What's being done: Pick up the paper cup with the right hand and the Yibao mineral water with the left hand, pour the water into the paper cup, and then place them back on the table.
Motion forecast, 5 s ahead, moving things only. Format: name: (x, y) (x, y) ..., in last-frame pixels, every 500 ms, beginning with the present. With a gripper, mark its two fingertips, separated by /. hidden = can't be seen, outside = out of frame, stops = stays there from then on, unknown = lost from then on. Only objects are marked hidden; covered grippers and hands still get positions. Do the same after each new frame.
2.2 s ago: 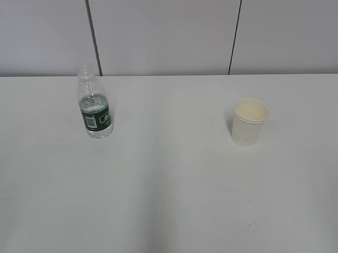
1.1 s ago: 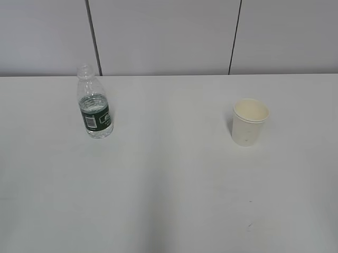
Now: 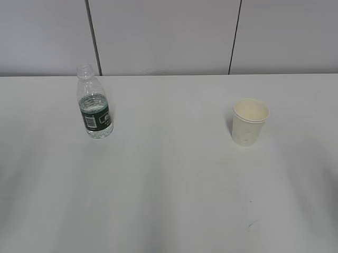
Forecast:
white paper cup: (249, 122) (249, 122) (249, 122) (249, 122) (249, 122) (249, 122) (249, 122) (248, 120) (247, 119) (245, 117) (244, 115)
robot's left gripper: outside outside outside/(2, 100) outside/(22, 106) outside/(22, 107) (5, 105)/(28, 111) stops
robot's right gripper: outside outside (292, 110)/(324, 106) (268, 136)/(296, 131) (265, 137)/(292, 132) (259, 144)/(287, 140) (250, 142)/(275, 138) (240, 131)/(264, 128) (234, 127)/(258, 124) (231, 124)/(256, 121) (230, 115)/(255, 112)

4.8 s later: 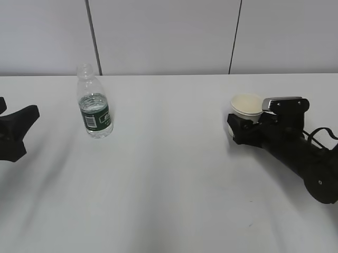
clear water bottle with green label: (94, 104) (94, 104) (94, 104) (94, 104) (94, 104) (94, 104) (94, 104) (92, 103) (89, 101) (90, 100) (95, 92)
white paper cup: (245, 116) (243, 113) (243, 112) (242, 112) (233, 115) (226, 118) (222, 121) (217, 123) (208, 127) (179, 132) (171, 128)
robot's left gripper: (8, 105)/(30, 112) (8, 105)/(30, 112) (8, 105)/(30, 112) (19, 114)/(41, 123) (39, 135)/(63, 143) (55, 119)/(78, 128) (82, 111)/(103, 120) (88, 102)/(107, 109) (90, 102)/(104, 107) (91, 102)/(106, 108) (95, 94)/(109, 102)
robot's right gripper: (231, 119)/(255, 116) (228, 120)/(252, 118) (227, 117)/(250, 114) (229, 117)/(248, 114) (220, 121)/(238, 117) (214, 125)/(231, 119) (209, 128)/(225, 121) (207, 129)/(223, 122) (198, 134)/(213, 125) (170, 140)/(183, 128) (162, 135)/(174, 123)

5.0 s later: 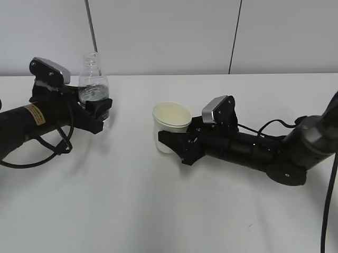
clear water bottle with green label: (95, 92) (98, 94) (101, 96) (104, 98) (101, 96) (99, 93) (97, 90) (98, 87) (98, 86) stops
white paper cup: (172, 128) (166, 130) (160, 133) (154, 135) stops
robot's left gripper: (95, 93)/(109, 102) (88, 93)/(101, 105) (100, 92)/(110, 107) (103, 92)/(110, 109) (97, 95)/(102, 113) (91, 84)/(95, 103) (95, 78)/(97, 98) (96, 76)/(97, 96) (96, 75)/(95, 94) (96, 73)/(95, 92) (97, 72)/(95, 91)
robot's right gripper: (163, 134)/(175, 123) (153, 139)/(163, 128) (148, 143)/(156, 132) (148, 143)/(157, 132) (149, 140)/(158, 129) (149, 138)/(157, 127) (149, 141)/(157, 130) stops

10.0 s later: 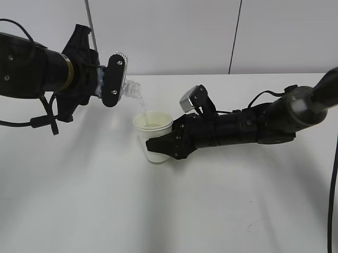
clear water bottle with green label: (97, 82) (97, 82) (98, 81) (93, 82) (92, 77) (83, 64) (82, 69) (85, 77) (84, 83) (84, 86) (84, 86)
white paper cup: (154, 137) (154, 136) (154, 133) (157, 129) (170, 119) (174, 114) (175, 114) (175, 113) (176, 111) (180, 103) (192, 96)
robot's left gripper: (95, 66)/(92, 85) (95, 66)/(92, 85) (93, 69)/(97, 87) (92, 76)/(105, 90) (88, 75)/(103, 83) (82, 66)/(96, 71) (82, 74)/(95, 78) (88, 79)/(100, 82) (84, 85)/(97, 88) (86, 87)/(98, 90) (86, 87)/(98, 90)
robot's right gripper: (150, 144)/(158, 133) (150, 144)/(158, 133) (149, 141)/(158, 130) (152, 136)/(161, 126) (164, 123)/(174, 117) (166, 119)/(177, 113) (166, 118)/(177, 113) (167, 118)/(177, 113) (168, 116)/(179, 110) (171, 107)/(182, 103) (178, 100)/(191, 95)

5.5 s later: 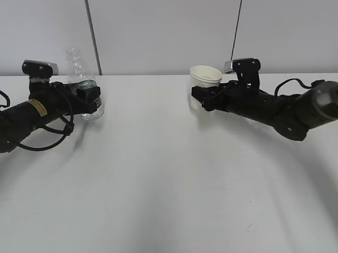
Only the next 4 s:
white paper cup: (205, 88) (216, 85) (220, 86) (224, 89) (226, 90) (226, 95) (226, 97) stops
robot's right gripper: (195, 92)/(210, 88) (206, 88)/(221, 83) (211, 90)/(227, 86) (216, 92)/(232, 88) (216, 94)/(233, 90) (216, 100)/(233, 97) (216, 101)/(233, 97) (215, 101)/(234, 97) (215, 105)/(235, 101)

